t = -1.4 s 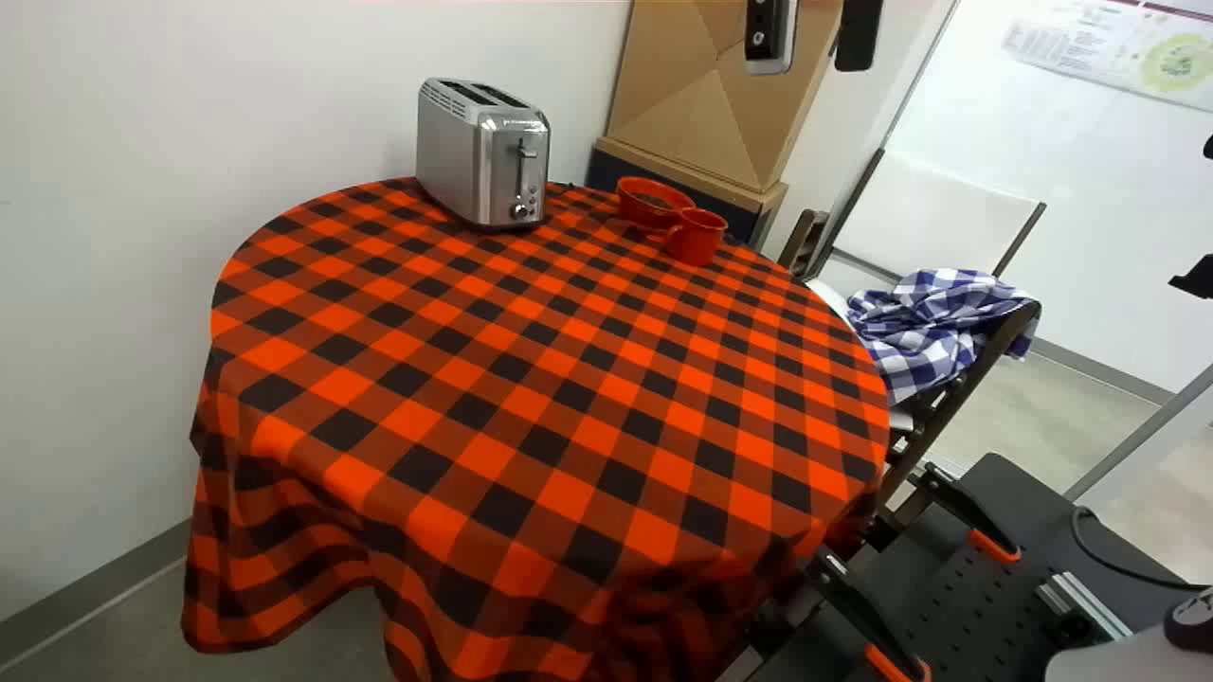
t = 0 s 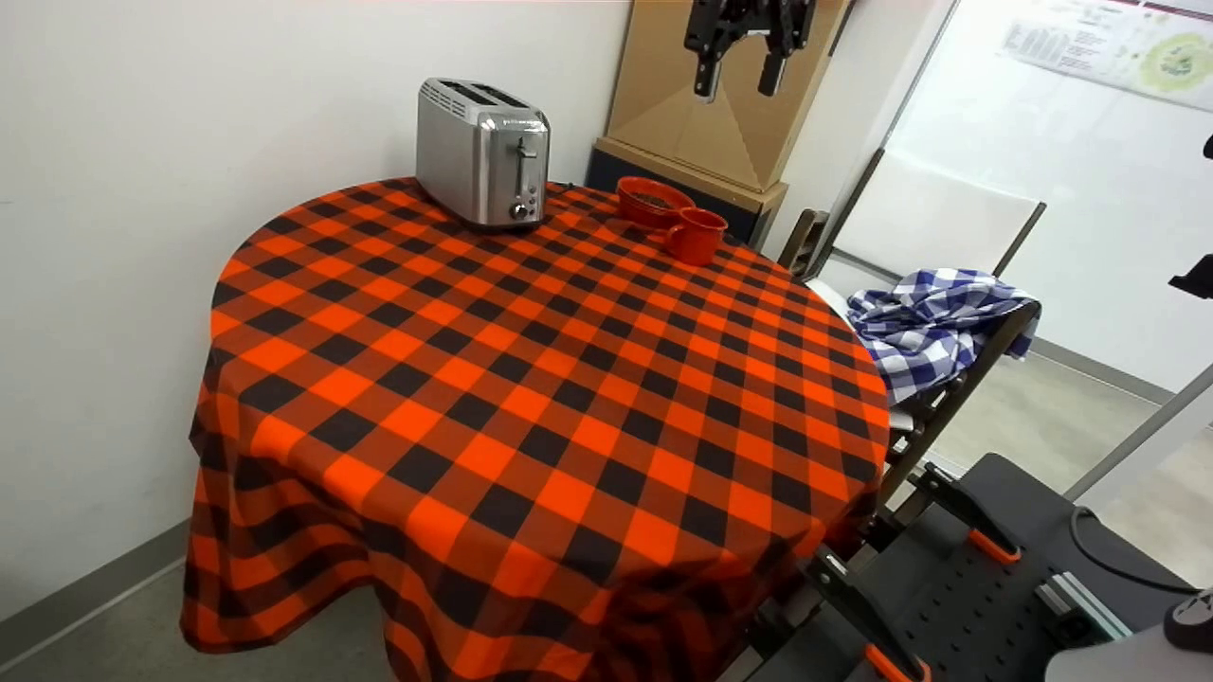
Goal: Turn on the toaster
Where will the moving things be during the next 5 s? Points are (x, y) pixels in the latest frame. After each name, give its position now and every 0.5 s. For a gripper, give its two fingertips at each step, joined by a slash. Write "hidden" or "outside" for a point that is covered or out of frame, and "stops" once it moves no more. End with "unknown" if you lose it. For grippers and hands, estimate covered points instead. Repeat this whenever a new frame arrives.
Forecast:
gripper: (763, 93)/(705, 101) (696, 93)/(643, 100) (636, 97)/(584, 103) (624, 97)/(573, 102) (630, 113)/(577, 116) (616, 125)/(571, 126) (579, 146)/(565, 147) (550, 138)/(548, 139) (536, 141)/(535, 141) (528, 148)/(526, 148) (527, 160)/(525, 160)

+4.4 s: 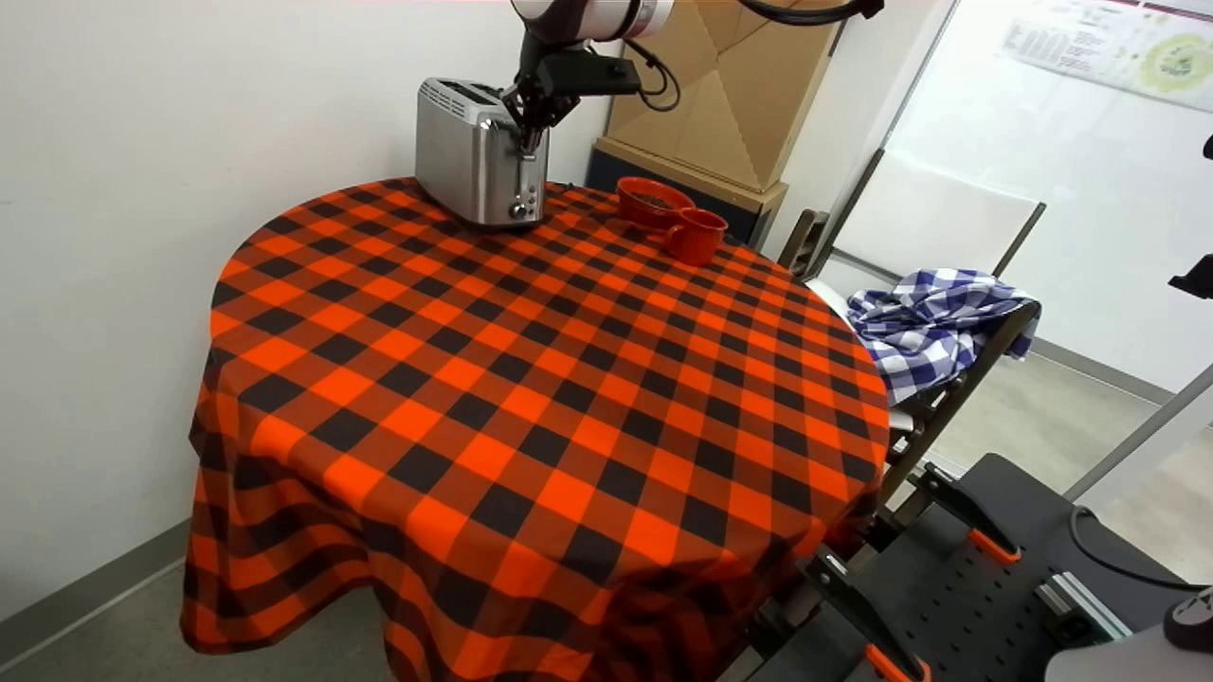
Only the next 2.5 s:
silver toaster lever: (527, 155) (525, 166) (521, 191) stops
gripper: (529, 147)/(527, 147) (527, 156)/(525, 156) (525, 185)/(523, 185) (526, 187)/(522, 188) (552, 185)/(522, 190) (561, 165)/(510, 167)

